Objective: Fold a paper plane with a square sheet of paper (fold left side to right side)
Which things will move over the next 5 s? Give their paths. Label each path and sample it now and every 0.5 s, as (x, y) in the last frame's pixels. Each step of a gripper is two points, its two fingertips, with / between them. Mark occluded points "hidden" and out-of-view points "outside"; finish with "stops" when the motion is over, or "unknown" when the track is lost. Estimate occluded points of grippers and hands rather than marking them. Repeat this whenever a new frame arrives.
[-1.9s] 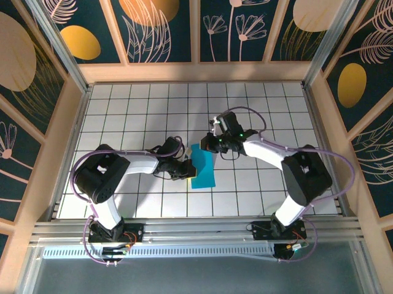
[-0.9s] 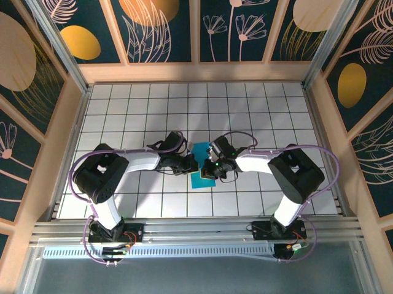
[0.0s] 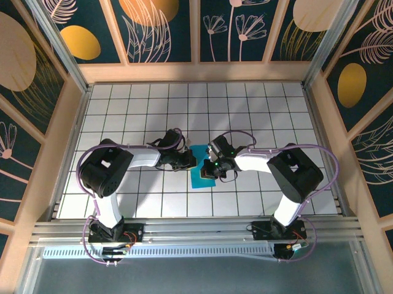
robot's left gripper: (196, 165)/(196, 165) (195, 164)/(195, 164) (194, 158)/(194, 158) (192, 152)/(192, 152) (186, 143)/(186, 143) (183, 141)/(183, 141) (196, 143)/(196, 143) (195, 143)/(195, 143) (193, 144)/(193, 144) (185, 135)/(185, 135) (189, 146)/(189, 146)

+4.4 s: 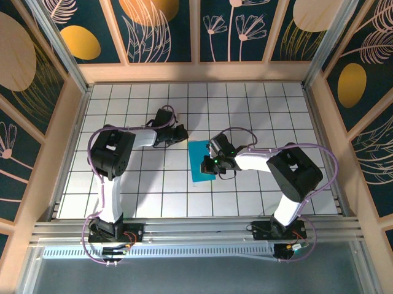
robot's left gripper: (187, 136)/(187, 136) (185, 142)/(185, 142) (195, 154)/(195, 154) (195, 154)/(195, 154) (194, 155)/(194, 155) (194, 155)/(194, 155) (194, 155)/(194, 155) (194, 155)/(194, 155) (193, 155)/(195, 154) (188, 147)/(195, 147) (199, 169)/(209, 176)
robot's right gripper: (203, 172)/(203, 172) (202, 172)/(202, 172) (202, 172)/(202, 172) (201, 171)/(202, 172) (205, 159)/(211, 161) (213, 179)/(220, 182) (208, 173)/(213, 177) (207, 162)/(211, 165) (209, 160)/(209, 161) stops

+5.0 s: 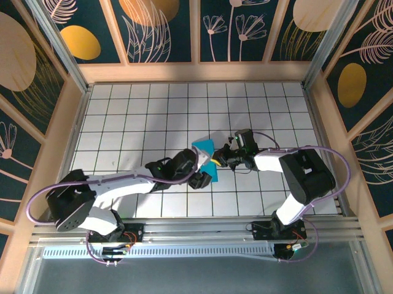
blue folded paper: (204, 161) (205, 160) (206, 160) (206, 159) (205, 160) (204, 159) (204, 155) (204, 152) stops
robot's left gripper: (199, 169)/(209, 177) (205, 170)/(215, 180) (211, 169)/(215, 172) (213, 170)/(213, 170) (209, 168)/(209, 168) (205, 165)/(205, 165) (206, 163)/(206, 163) (208, 158)/(208, 158) (206, 157)/(206, 157) (203, 156)/(203, 156) (199, 156)/(199, 156)
robot's right gripper: (211, 159)/(211, 160) (211, 158)/(211, 159) (211, 158)/(211, 158) (213, 152)/(216, 155) (229, 146)/(232, 147) (220, 174)/(220, 174) (212, 168)/(212, 168) (212, 163)/(213, 163) (213, 166)/(213, 166) stops

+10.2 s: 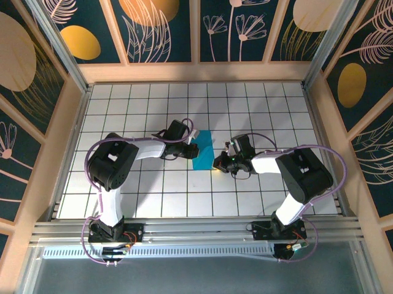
robot's left gripper: (197, 153)/(197, 153) (197, 153)/(197, 153) (197, 153)/(197, 153) (197, 153)/(197, 153) (197, 153)/(197, 153) (197, 153)/(197, 153) (196, 152)/(199, 153) (191, 141)/(194, 142) (198, 163)/(199, 163) stops
robot's right gripper: (213, 166)/(213, 167) (214, 167)/(214, 167) (206, 153)/(206, 153) (201, 151)/(201, 151) (201, 152)/(201, 152) (203, 155)/(203, 155) stops

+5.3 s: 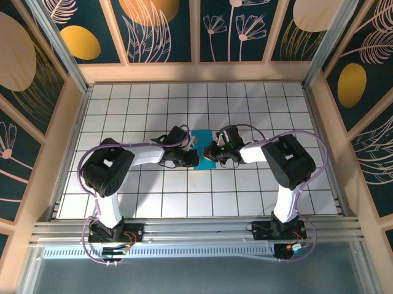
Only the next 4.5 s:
robot's right gripper: (203, 156)/(203, 156) (203, 156)/(203, 156) (203, 156)/(203, 156) (203, 150)/(203, 150) (200, 158)/(200, 158) (200, 158)/(200, 158) (206, 153)/(206, 153) (216, 145)/(216, 145) (213, 143)/(213, 143) (205, 152)/(205, 152)

